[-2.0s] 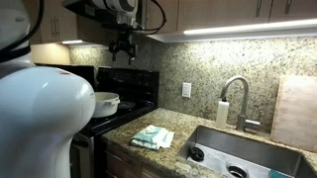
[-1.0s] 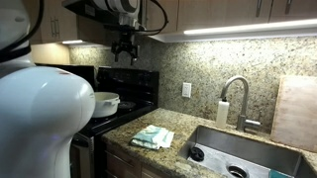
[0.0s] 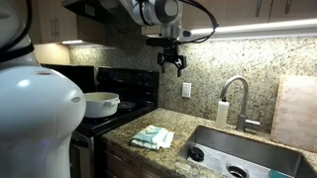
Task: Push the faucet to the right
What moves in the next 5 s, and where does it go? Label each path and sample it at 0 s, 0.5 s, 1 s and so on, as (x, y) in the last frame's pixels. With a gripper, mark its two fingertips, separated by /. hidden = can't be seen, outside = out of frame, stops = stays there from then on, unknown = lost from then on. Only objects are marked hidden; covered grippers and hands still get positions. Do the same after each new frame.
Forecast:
gripper: (179, 77)/(165, 74) (200, 80)/(184, 79) (199, 78)/(183, 78) (217, 74)/(200, 74) (230, 78)/(212, 77) (222, 92)/(206, 86) (235, 103)/(218, 97) (225, 95)/(209, 92) (225, 81)/(210, 82) (236, 90)/(221, 90) (243, 88)/(227, 89)

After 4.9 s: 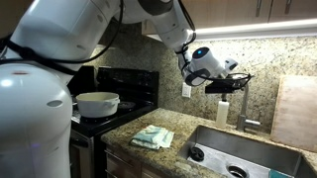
curved metal faucet: (241, 103) (243, 103) (246, 103) (247, 103) (248, 103) (249, 103) (249, 103) (250, 103) (255, 104) (257, 104) (254, 104)
gripper: (242, 89)/(226, 90) (253, 87)/(235, 88) (262, 91)/(243, 91) (270, 91)/(250, 92) (274, 92)/(254, 92) (276, 92)/(256, 93) (276, 92)/(256, 93) (279, 91)/(258, 91) (297, 91)/(273, 91) outside/(296, 90) (294, 92)/(269, 92)

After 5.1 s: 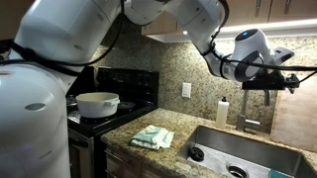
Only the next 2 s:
gripper: (291, 92)/(267, 92) (283, 91)/(257, 89) (244, 96)/(224, 93) (231, 101)/(210, 97) (224, 96)/(203, 93)

